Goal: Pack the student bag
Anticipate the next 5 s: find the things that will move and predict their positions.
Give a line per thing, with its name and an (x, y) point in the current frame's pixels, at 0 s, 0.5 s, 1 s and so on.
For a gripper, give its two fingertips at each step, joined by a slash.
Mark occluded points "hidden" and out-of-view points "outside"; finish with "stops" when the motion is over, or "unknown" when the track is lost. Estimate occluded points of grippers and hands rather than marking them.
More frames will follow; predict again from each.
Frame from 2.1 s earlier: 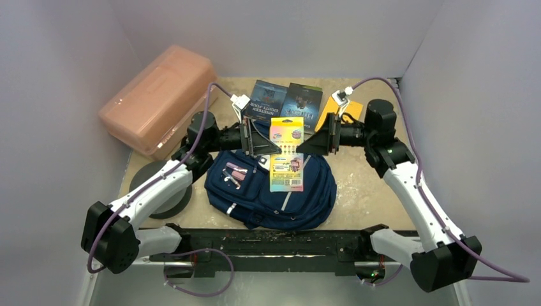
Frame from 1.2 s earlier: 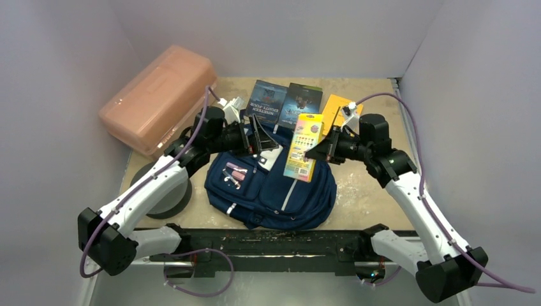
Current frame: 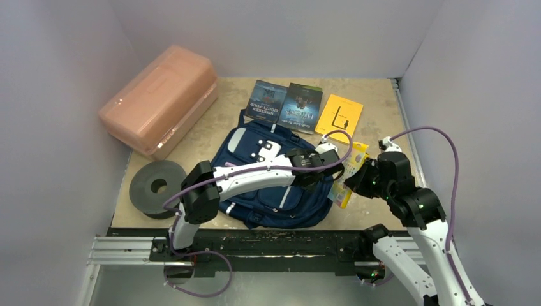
yellow crayon box: (348, 174) (318, 183) (306, 176) (303, 170) (298, 171) hidden hidden hidden hidden hidden hidden
robot's left gripper: (301, 179)/(306, 182) (296, 172)/(297, 173) (293, 170)/(294, 171) (297, 173)/(298, 174) (296, 169)/(297, 170) (296, 170)/(298, 170) (260, 165)/(279, 171) (225, 180)/(244, 185) (214, 190)/(232, 196) (218, 195)/(235, 203) (213, 195)/(231, 202)
robot's right gripper: (348, 181)/(349, 181) (318, 191)/(319, 191) (306, 182)/(306, 182) (299, 178)/(299, 179) (286, 173)/(290, 178) (305, 175)/(319, 178) (274, 215)/(292, 216) (247, 204)/(266, 217) (261, 207)/(277, 220) (262, 201)/(274, 212) (272, 205)/(273, 206)

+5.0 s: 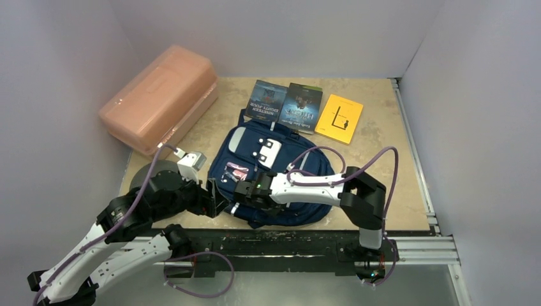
navy blue backpack: (270, 175) (275, 175) (275, 175) (275, 175) (274, 175) (273, 176) (271, 175) (263, 178) (260, 180) (263, 180) (266, 181)
robot's left gripper: (212, 195)/(231, 202) (215, 193)/(236, 197) (242, 191)/(261, 192) (243, 193)/(260, 194) (236, 193)/(252, 189) (248, 188)/(266, 196) (283, 190)/(293, 205) (278, 189)/(279, 190) (247, 192)/(248, 193) (249, 185)/(267, 208) (285, 160)/(308, 174)
robot's right gripper: (273, 205)/(273, 206) (289, 210)/(292, 211) (277, 204)/(290, 210) (281, 210)/(287, 212) (305, 211)/(305, 211) (300, 204)/(301, 204) (296, 200)/(296, 200) (298, 186)/(298, 186) (306, 160)/(306, 160) (309, 154)/(309, 154) (307, 154)/(307, 154)

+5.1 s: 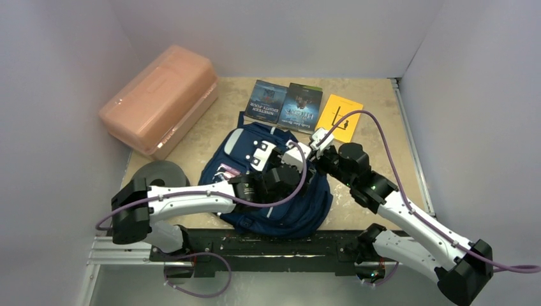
navy blue backpack: (267, 181) (267, 181) (266, 181) (253, 182) (251, 183) (250, 183) (249, 184) (251, 184) (256, 183) stops
robot's left gripper: (286, 163)/(307, 176) (289, 166)/(307, 176) (290, 176)/(304, 184) (282, 182)/(283, 183) (278, 179)/(279, 179) (276, 179)/(277, 179) (276, 181)/(277, 182) (274, 185)/(275, 186) (269, 186)/(269, 187) (281, 185)/(282, 186) (290, 191)/(290, 192)
robot's right gripper: (307, 154)/(307, 153) (307, 154)/(307, 154) (305, 151)/(305, 151) (305, 146)/(317, 146) (290, 176)/(299, 168) (293, 170)/(298, 165) (295, 169)/(301, 163) (292, 167)/(292, 167) (283, 165)/(283, 165) (292, 158)/(292, 158) (303, 161)/(303, 161)

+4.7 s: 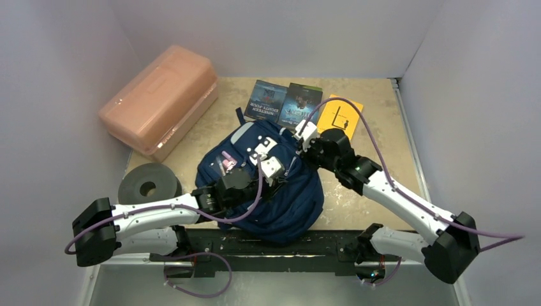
navy blue backpack: (261, 181) (259, 183) (256, 184) (254, 184) (252, 182) (248, 184) (247, 190) (251, 192) (252, 190) (247, 190) (243, 190)
robot's left gripper: (288, 183)/(289, 184) (292, 197)/(293, 198) (293, 203)/(294, 204) (293, 209)/(294, 210) (277, 177)/(278, 177) (268, 172)/(269, 172) (272, 195)/(273, 196) (279, 196)/(279, 197) (269, 187)/(270, 188) (257, 187)/(257, 188) (251, 180)/(251, 181)
robot's right gripper: (301, 152)/(301, 152) (305, 167)/(305, 167) (304, 174)/(305, 174) (306, 149)/(321, 143) (308, 160)/(325, 161) (313, 151)/(326, 157) (304, 164)/(312, 174) (305, 168)/(313, 177) (303, 157)/(315, 153) (308, 162)/(321, 145) (304, 183)/(307, 168)

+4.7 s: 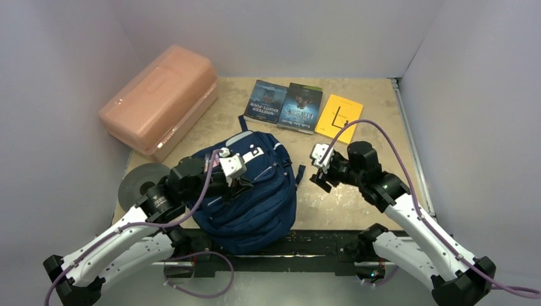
navy blue backpack: (243, 191) (242, 190) (241, 187) (244, 180) (247, 173) (247, 171) (241, 177) stops
robot's left gripper: (253, 183)/(254, 185) (251, 178)/(251, 179) (251, 178)/(251, 179) (249, 175)/(250, 176) (256, 157)/(257, 158) (257, 161)/(259, 161) (254, 166)/(257, 166) (267, 174)/(285, 177) (280, 170)/(281, 170) (274, 164)/(275, 165) (275, 167)/(276, 167)
robot's right gripper: (310, 178)/(318, 160) (295, 188)/(296, 175) (290, 190)/(289, 179) (290, 182)/(290, 182) (305, 167)/(305, 167) (298, 187)/(298, 187) (294, 183)/(294, 183) (296, 183)/(296, 183) (297, 178)/(298, 177) (297, 175)/(306, 168) (301, 187)/(306, 176)

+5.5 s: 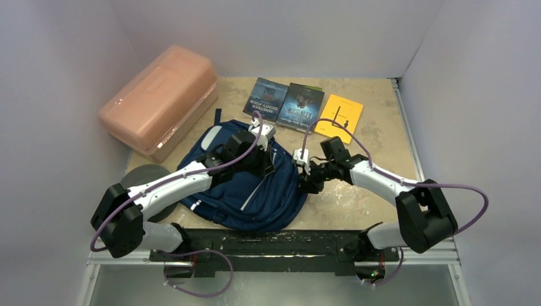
robot's left gripper: (273, 168)/(274, 168) (272, 162)/(272, 162) (273, 162)/(274, 162) (273, 162)/(274, 162) (273, 162)/(273, 162) (273, 163)/(273, 163) (268, 157)/(269, 157) (266, 150)/(267, 150) stops
robot's right gripper: (298, 191)/(299, 186) (302, 182)/(302, 180) (300, 181)/(301, 177) (299, 181)/(300, 176) (300, 178)/(301, 172) (298, 177)/(298, 177) (302, 182)/(302, 182) (270, 222)/(270, 222) (289, 181)/(291, 180) (294, 185)/(299, 177) (290, 186)/(293, 179)

